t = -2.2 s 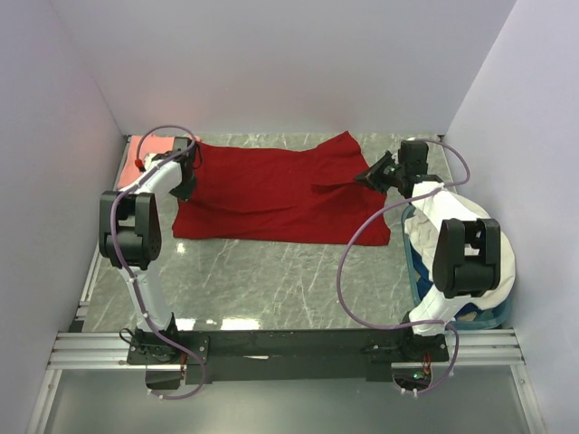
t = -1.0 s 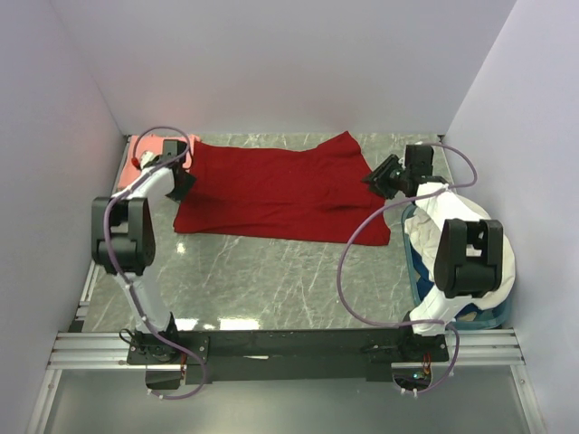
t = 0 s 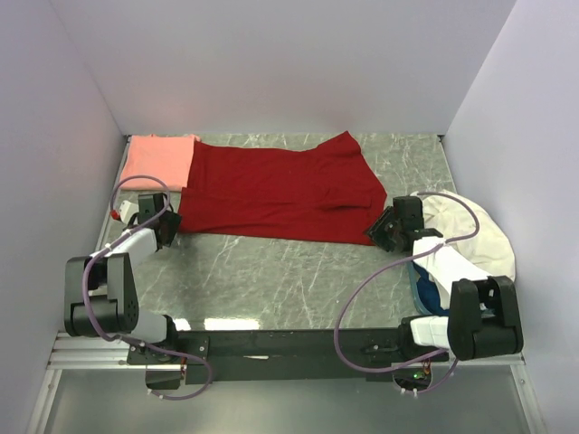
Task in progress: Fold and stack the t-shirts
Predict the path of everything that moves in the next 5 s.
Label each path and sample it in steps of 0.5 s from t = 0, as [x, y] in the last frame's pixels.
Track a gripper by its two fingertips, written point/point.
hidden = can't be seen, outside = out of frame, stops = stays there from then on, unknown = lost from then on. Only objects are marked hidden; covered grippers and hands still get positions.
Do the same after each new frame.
dark red t-shirt: [283, 192] [283, 192] [283, 192] [281, 208] [280, 224] [280, 233] stops
robot's left gripper: [172, 234]/[177, 220] [175, 229]/[178, 221] [176, 228]/[176, 228] [162, 232]/[162, 232] [154, 261]/[154, 261] [151, 276]/[156, 255] [163, 232]/[175, 214] [172, 226]/[188, 212] stops
robot's right gripper: [365, 233]/[372, 239] [366, 237]/[374, 244] [371, 240]/[371, 240] [376, 239]/[376, 239] [377, 264]/[377, 264] [370, 273]/[380, 282] [348, 228]/[358, 232] [321, 228]/[330, 229] [317, 226]/[326, 227] stops

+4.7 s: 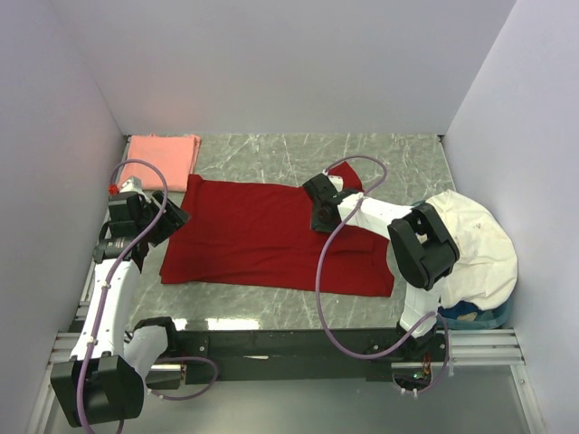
robot's right gripper: [318, 229]/[326, 230] [319, 228]/[320, 228] [319, 228]/[319, 228] [311, 223]/[311, 223] [306, 224]/[306, 224] [301, 225]/[301, 225] [307, 219]/[313, 219] [353, 227]/[361, 230] [348, 228]/[350, 229] [352, 217]/[353, 218] [356, 224]/[364, 227]

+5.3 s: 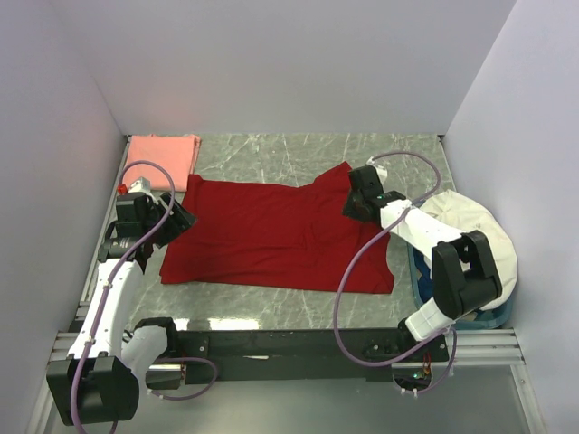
robot's left gripper: [178, 230]/[195, 218] [178, 230]/[196, 218] [178, 230]/[196, 218] [178, 230]/[196, 218] [178, 230]/[196, 218] [178, 230]/[196, 218] [179, 232]/[197, 219] [183, 216]/[193, 203] [193, 173]/[200, 164] [192, 173]/[198, 166] [194, 181]/[199, 176]
robot's right gripper: [347, 212]/[353, 214] [349, 234]/[353, 235] [349, 226]/[355, 228] [350, 223]/[357, 226] [353, 225]/[353, 225] [351, 221]/[353, 221] [344, 223]/[349, 224] [335, 195]/[340, 196] [343, 175]/[347, 177] [350, 176]/[354, 178] [355, 172]/[359, 175]

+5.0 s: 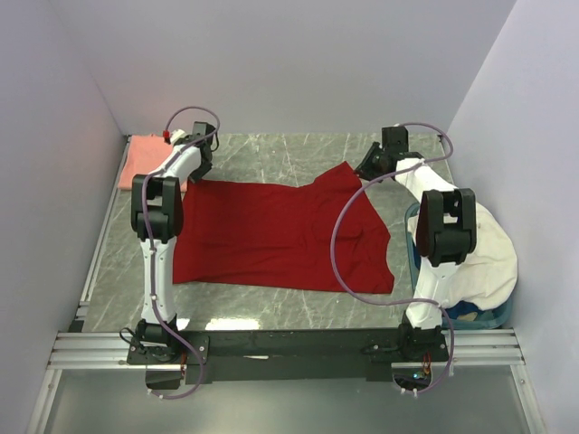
dark red t-shirt: [281, 234] [281, 234] [281, 234] [281, 234] [282, 233] [285, 230] [285, 230] [284, 235] [284, 242] [283, 248] [283, 248]
robot's left gripper: [193, 180]/[199, 176] [196, 179]/[196, 179] [197, 178]/[197, 178] [198, 178]/[198, 178] [197, 173]/[197, 173] [195, 169]/[195, 169] [191, 163]/[191, 163] [185, 178]/[185, 178] [182, 199]/[182, 199] [182, 210]/[182, 210] [180, 215]/[180, 215]
robot's right gripper: [356, 172]/[359, 175] [352, 166]/[359, 172] [348, 164]/[356, 170] [347, 167]/[351, 171] [347, 172]/[347, 172] [366, 160]/[366, 160] [371, 168]/[371, 168] [378, 184]/[378, 184] [377, 211]/[377, 211] [373, 232]/[373, 232] [372, 238]/[372, 238]

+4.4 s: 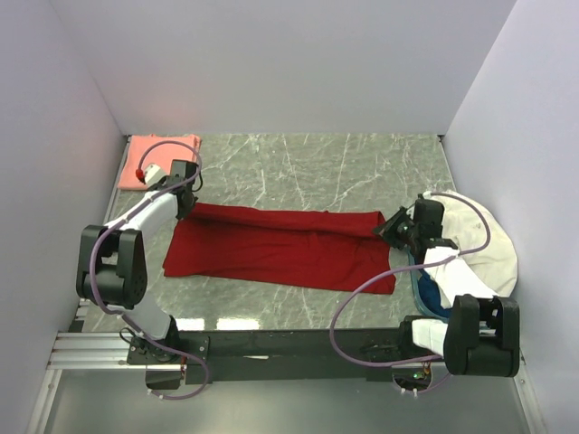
robot's left gripper: [182, 209]/[182, 209] [181, 214]/[181, 214] [178, 223]/[179, 220] [172, 217]/[178, 209] [186, 221]/[191, 214] [181, 222]/[185, 217] [181, 224]/[185, 219] [179, 218]/[183, 213] [197, 215]/[202, 209] [249, 228]/[259, 224] [300, 233]/[312, 233]
robot's right gripper: [373, 230]/[373, 230] [372, 238]/[372, 238] [368, 241]/[373, 246] [362, 225]/[370, 229] [329, 206]/[338, 209] [320, 213]/[330, 214] [326, 218]/[326, 218] [320, 226]/[320, 226] [314, 243]/[314, 243] [309, 245]/[319, 247] [357, 214]/[368, 220]

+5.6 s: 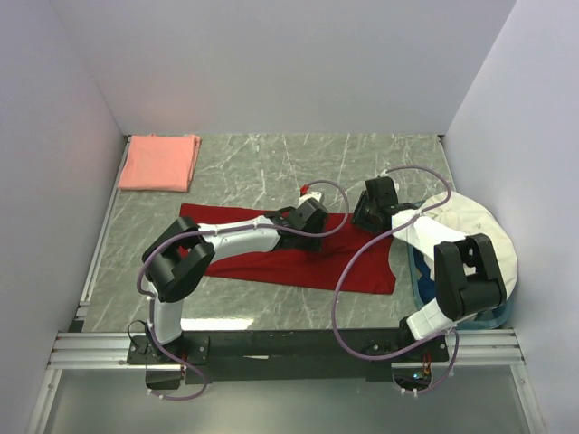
robot's left gripper: [309, 245]/[320, 246] [309, 251]/[312, 252] [309, 250]/[310, 250] [307, 247]/[309, 248] [301, 245]/[308, 247] [291, 252]/[293, 252] [270, 260]/[271, 260] [285, 268]/[287, 268] [325, 265]/[327, 264] [291, 258]/[293, 257] [260, 300]/[260, 300]
robot's right gripper: [352, 222]/[361, 226] [355, 231]/[355, 231] [360, 248]/[360, 248] [361, 262]/[361, 262] [361, 262]/[367, 266] [356, 254]/[362, 258] [349, 245]/[354, 248] [339, 215]/[344, 218] [340, 208]/[344, 210] [336, 203]/[342, 206] [322, 214]/[328, 217]

